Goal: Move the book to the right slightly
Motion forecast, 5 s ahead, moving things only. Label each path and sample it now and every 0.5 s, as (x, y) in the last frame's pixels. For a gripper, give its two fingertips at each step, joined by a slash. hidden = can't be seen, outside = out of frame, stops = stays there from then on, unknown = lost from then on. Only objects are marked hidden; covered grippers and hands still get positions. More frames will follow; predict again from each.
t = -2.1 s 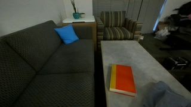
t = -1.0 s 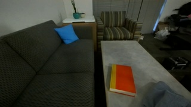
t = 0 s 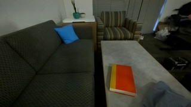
gripper: outside outside (160, 21)/(168, 12) (139, 34)/(137, 31) (140, 31)/(138, 28) (137, 32)/(133, 31) (130, 40)/(125, 42) (129, 41)/(123, 42) (126, 47)/(118, 50) (123, 61)/(116, 65) (121, 58)/(114, 63)

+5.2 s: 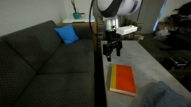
gripper: (117, 56)/(109, 61) (113, 66)/(106, 72) (111, 63)/(104, 69) (110, 64)/(105, 73) (107, 68)/(102, 77) (107, 70)/(103, 79) (102, 71)/(97, 78) (108, 79)/(104, 86) (111, 85)/(108, 94) (108, 82)/(105, 90) (111, 82)/(107, 90)

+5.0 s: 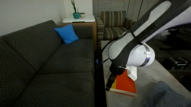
orange and yellow book: (122, 80) (122, 80) (122, 80) (123, 80) (124, 79) (126, 78) stops
gripper: (111, 82)/(107, 90) (106, 75)/(102, 82) (104, 77)/(99, 83) (106, 81)/(101, 88) (112, 90)/(106, 96) (117, 89)/(110, 96) (122, 89)/(114, 96) (119, 80)/(111, 87) (119, 76)/(111, 82) (116, 74)/(108, 79) (114, 80)/(106, 85)

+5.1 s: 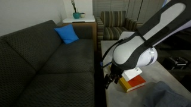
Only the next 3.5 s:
gripper: (115, 83)/(106, 88) (122, 93)/(113, 98) (128, 92)/(118, 97) (131, 91)/(122, 96) (129, 89)/(120, 95) (130, 82)/(120, 90) (139, 72)/(129, 82) (142, 68)/(134, 78)

